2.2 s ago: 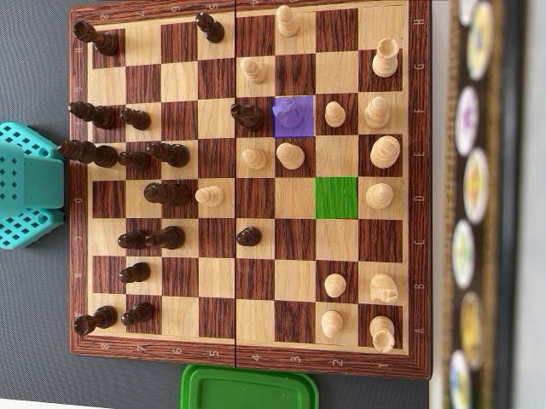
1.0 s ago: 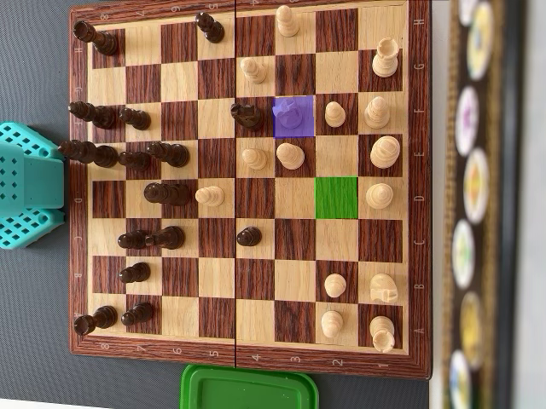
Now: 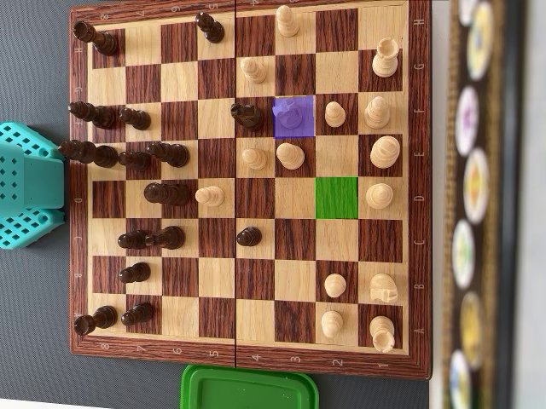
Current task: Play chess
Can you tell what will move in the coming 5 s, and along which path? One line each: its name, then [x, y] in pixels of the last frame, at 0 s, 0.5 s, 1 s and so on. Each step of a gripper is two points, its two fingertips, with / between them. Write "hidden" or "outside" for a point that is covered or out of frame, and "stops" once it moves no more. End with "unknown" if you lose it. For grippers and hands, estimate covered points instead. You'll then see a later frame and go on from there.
gripper: outside outside outside outside outside outside outside [95, 83]/[104, 128] [131, 89]/[139, 132] [198, 69]/[206, 110] [232, 51]/[240, 89]

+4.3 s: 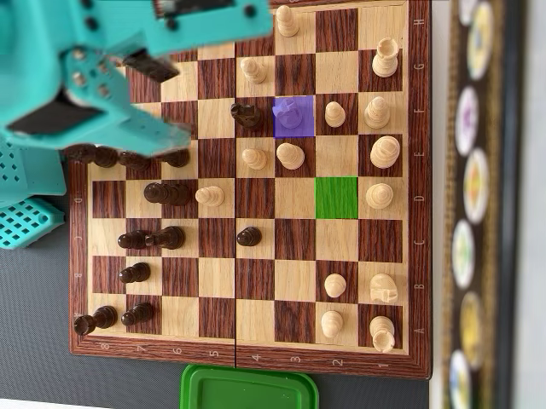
gripper: [178, 77]/[187, 119] [208, 58]/[216, 97] [252, 53]/[261, 89] [271, 79]/[276, 116] [283, 88]/[288, 123] [293, 95]/[297, 121] [293, 95]/[296, 120] [286, 99]/[289, 117] [285, 104]/[288, 121] [284, 105]/[287, 121] [284, 104]/[285, 106]

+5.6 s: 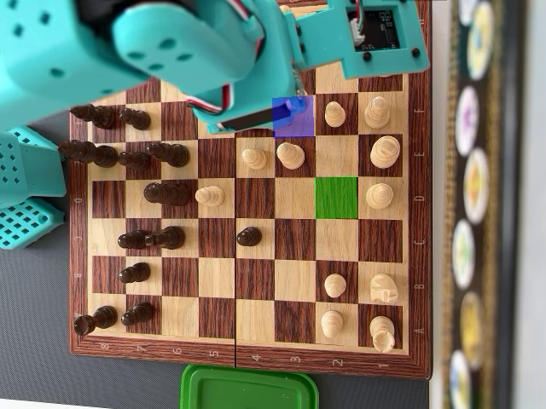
white chess knight: [293, 99] [297, 112] [296, 157] [293, 176] hidden hidden hidden hidden hidden hidden hidden
gripper: [288, 92]/[288, 94] [288, 114]/[288, 116] [291, 144]/[291, 146] [313, 165]/[313, 167] [338, 181]/[338, 183] [335, 192]/[335, 193] [328, 195]/[328, 197] [329, 196]/[329, 198] [329, 195]/[328, 212] [330, 195]/[329, 214] [315, 192]/[314, 213]

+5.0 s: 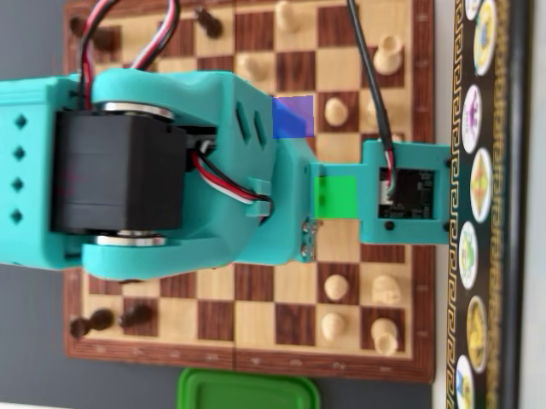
gripper: [315, 192]/[314, 213] [241, 195]/[238, 218] [146, 201]/[143, 225] [140, 200]/[136, 223] [167, 193]/[164, 220] [75, 171]/[71, 214] outside outside outside outside outside

